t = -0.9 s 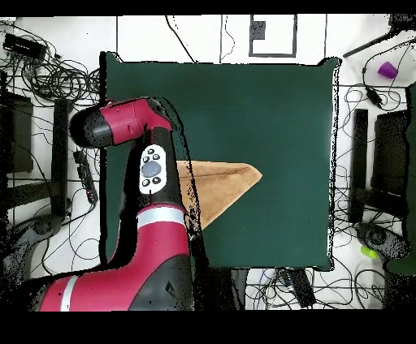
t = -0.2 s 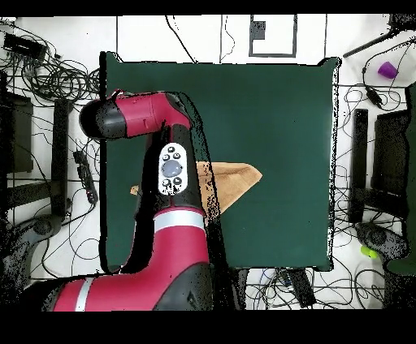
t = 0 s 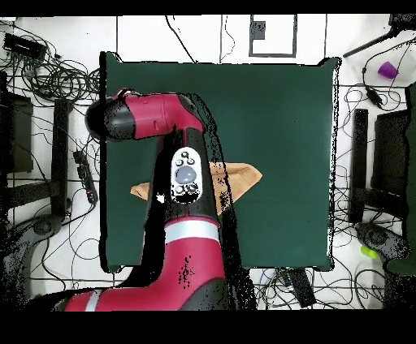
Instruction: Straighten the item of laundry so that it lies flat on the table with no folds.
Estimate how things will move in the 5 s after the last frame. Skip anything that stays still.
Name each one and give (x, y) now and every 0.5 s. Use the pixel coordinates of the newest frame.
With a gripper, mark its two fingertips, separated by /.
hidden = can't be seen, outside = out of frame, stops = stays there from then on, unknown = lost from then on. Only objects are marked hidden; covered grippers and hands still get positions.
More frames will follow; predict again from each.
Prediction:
gripper: (141, 93)/(153, 101) (165, 106)/(177, 115) (176, 124)/(188, 133) (164, 138)/(177, 145) (166, 139)/(179, 145) (194, 135)/(206, 141) (190, 143)/(202, 148) (167, 148)/(180, 151) (157, 144)/(169, 147) (164, 142)/(177, 144) (167, 148)/(180, 149)

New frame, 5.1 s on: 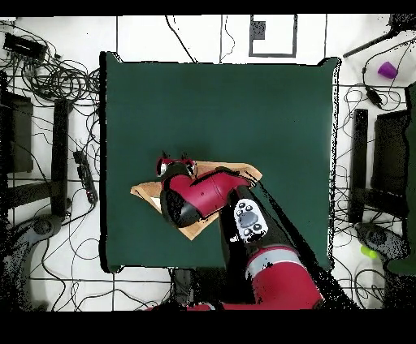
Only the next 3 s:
gripper: (168, 150)/(181, 151) (178, 167)/(190, 169) (191, 200)/(203, 204) (176, 204)/(188, 206) (177, 196)/(190, 198) (188, 197)/(200, 200) (189, 207)/(201, 210)

